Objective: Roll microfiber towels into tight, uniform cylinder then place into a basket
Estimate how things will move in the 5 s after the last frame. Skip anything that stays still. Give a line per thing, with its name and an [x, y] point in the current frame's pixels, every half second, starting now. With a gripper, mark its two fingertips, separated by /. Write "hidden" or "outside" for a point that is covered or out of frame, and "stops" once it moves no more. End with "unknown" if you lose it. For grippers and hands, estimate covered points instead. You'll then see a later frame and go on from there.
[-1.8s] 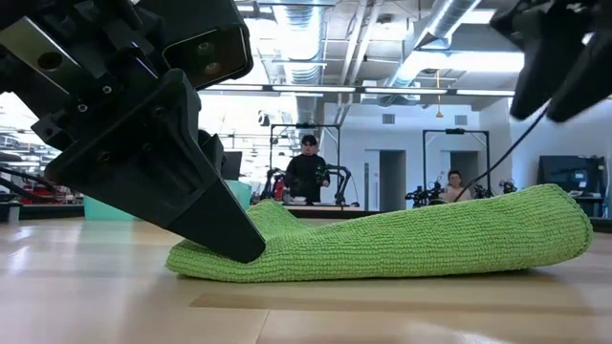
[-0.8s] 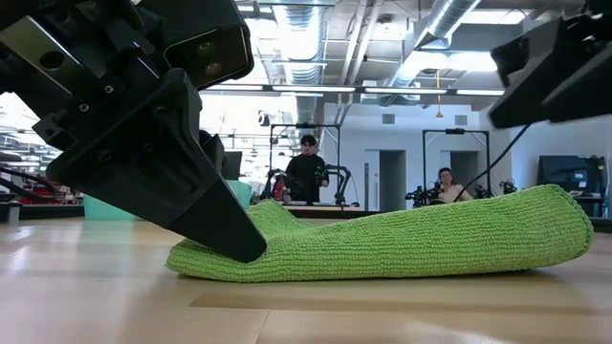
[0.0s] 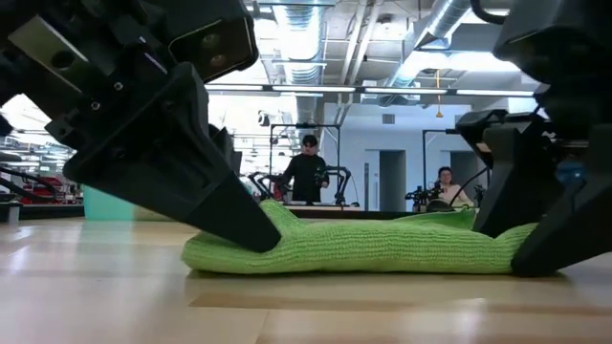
robot's left gripper: [284, 236]/[284, 235] [294, 181]/[293, 181] [271, 13]/[250, 13] [292, 77]/[289, 76] [304, 183]/[280, 217] [272, 246]/[272, 262] [245, 268]/[246, 264] [193, 275]/[196, 267] [176, 295]/[177, 271] [113, 278]/[86, 258] [215, 85]/[200, 47]
robot's right gripper: [526, 273]/[477, 250] [509, 287]/[482, 275] [505, 288]/[481, 277] [505, 288]/[481, 277] [495, 285]/[472, 275] [501, 286]/[478, 277] outside outside [609, 284]/[610, 290] [600, 285]/[601, 291] [593, 286]/[595, 293]

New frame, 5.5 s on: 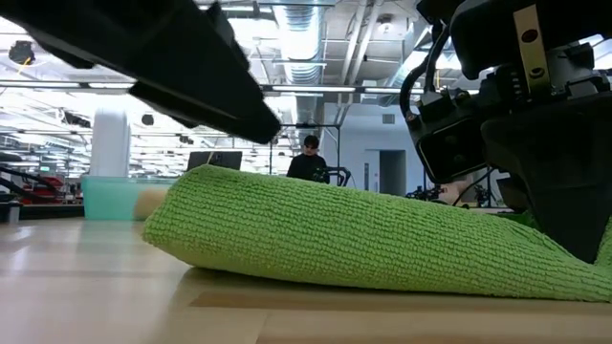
green microfiber towel: [382, 243] [382, 251] [381, 260] [376, 258] [371, 253] [363, 244] [363, 243] [363, 243] [363, 243] [356, 248] [358, 248]
robot's left gripper: [285, 117]/[271, 91] [319, 161]/[316, 150] [279, 259]/[275, 264] [243, 281]/[241, 288] [248, 279]/[249, 286] [250, 276]/[252, 283] [250, 275]/[253, 282] [250, 276]/[252, 283] [252, 274]/[254, 281] [252, 273]/[256, 280] [261, 268]/[265, 276]
robot's right gripper: [589, 285]/[591, 293] [584, 281]/[587, 289] [578, 278]/[580, 287] [552, 274]/[554, 288] [560, 247]/[558, 278] [505, 135]/[495, 157] outside outside outside/[495, 122] [528, 292]/[463, 259] [502, 293]/[468, 275]

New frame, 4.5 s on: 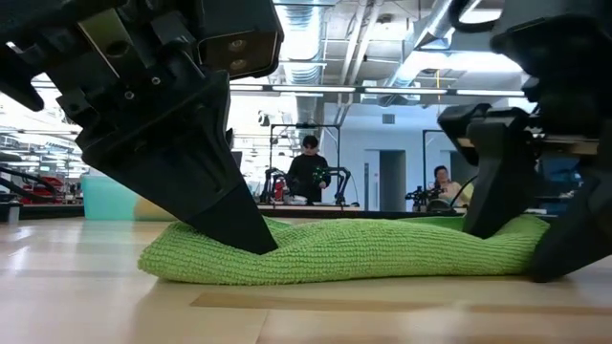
green microfiber towel: [356, 248] [358, 248] [360, 242] [361, 240] [363, 238] [362, 240] [360, 242] [353, 242] [340, 239] [342, 234] [347, 232]
robot's left gripper: [252, 273]/[256, 280] [261, 268]/[265, 276] [264, 263]/[267, 280] [266, 171]/[255, 191] [262, 204]/[243, 252] [237, 259]/[235, 264] [177, 276]/[175, 272] [144, 286]/[142, 282] [158, 294]/[149, 289] [174, 289]/[136, 281] [88, 195]/[27, 180]
robot's right gripper: [528, 292]/[463, 259] [502, 293]/[468, 275] [490, 286]/[480, 281] [495, 287]/[486, 284] [491, 286]/[483, 283] [545, 294]/[533, 294] outside [579, 273]/[581, 283] [536, 267]/[539, 276] [521, 271]/[524, 280] [517, 270]/[520, 278]

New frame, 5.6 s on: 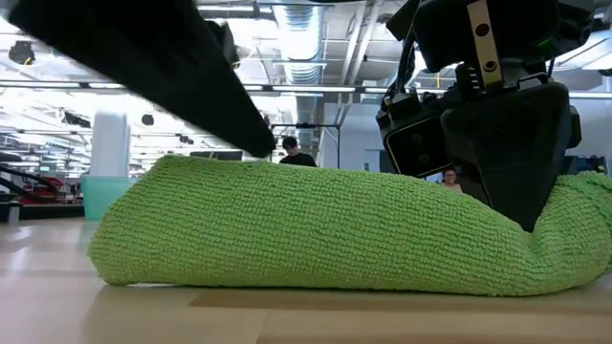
green microfiber towel: [348, 231] [343, 241] [339, 246] [337, 242] [338, 241] [340, 241] [343, 245] [353, 248] [370, 242] [364, 237] [361, 235]
robot's left gripper: [283, 128]/[281, 115] [241, 265]/[239, 277] [217, 282]/[218, 294] [234, 284]/[240, 295] [238, 282]/[246, 292] [241, 280]/[250, 289] [242, 280]/[251, 289] [246, 273]/[250, 287] [270, 260]/[269, 278] [268, 247]/[260, 257] [272, 249]/[266, 259]
robot's right gripper: [516, 270]/[519, 279] [506, 272]/[509, 280] [496, 264]/[504, 298] [483, 206]/[478, 238] [496, 59]/[468, 89] [517, 77]/[481, 98] [485, 230]/[478, 232] [485, 279]/[482, 279] [475, 279]/[474, 280] [455, 257]/[454, 257] [453, 259]/[452, 259]

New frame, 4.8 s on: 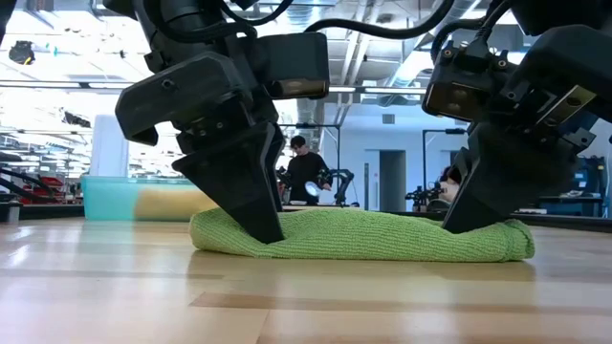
green microfiber towel: [361, 236] [361, 234] [361, 231] [361, 229] [361, 230] [361, 231] [357, 231] [346, 229] [350, 228] [355, 230] [364, 232]
robot's left gripper: [271, 250]/[264, 260] [275, 242]/[273, 257] [296, 176]/[298, 177] [287, 155]/[292, 133] [275, 215]/[282, 197] [263, 253]/[268, 244] [252, 258]/[251, 257] stops
robot's right gripper: [453, 259]/[452, 259] [452, 257]/[451, 258] [452, 257]/[450, 257] [453, 257]/[451, 258] [452, 257]/[451, 257] [452, 257]/[451, 258] [448, 251]/[444, 254] [435, 231]/[423, 242] [423, 123]/[411, 139] [432, 207]/[417, 211] [454, 262]/[441, 267]

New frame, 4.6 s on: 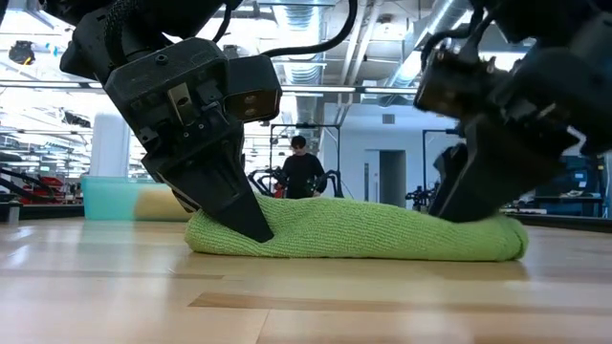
green microfiber towel: [356, 230] [367, 232] [358, 232] [281, 177] [222, 115] [224, 106] [203, 123] [194, 140] [191, 157] [187, 173] [187, 183]
robot's left gripper: [253, 258]/[254, 257] [256, 257]/[256, 256] [249, 245]/[247, 244] [181, 186]/[176, 183] [167, 124]/[165, 123] [189, 126]/[190, 126] [177, 136]/[178, 136] [157, 146]/[158, 147] [154, 180]/[155, 181] [148, 181]/[151, 183] [147, 159]/[153, 163]
robot's right gripper: [439, 224]/[424, 230] [462, 264]/[451, 271] [461, 248]/[457, 251] [344, 165]/[343, 166] [262, 92]/[262, 92] [264, 92]/[264, 92] [237, 107]/[237, 108] [220, 150]/[221, 150] [222, 161]/[223, 161] [220, 160]/[220, 160] [216, 174]/[216, 174]

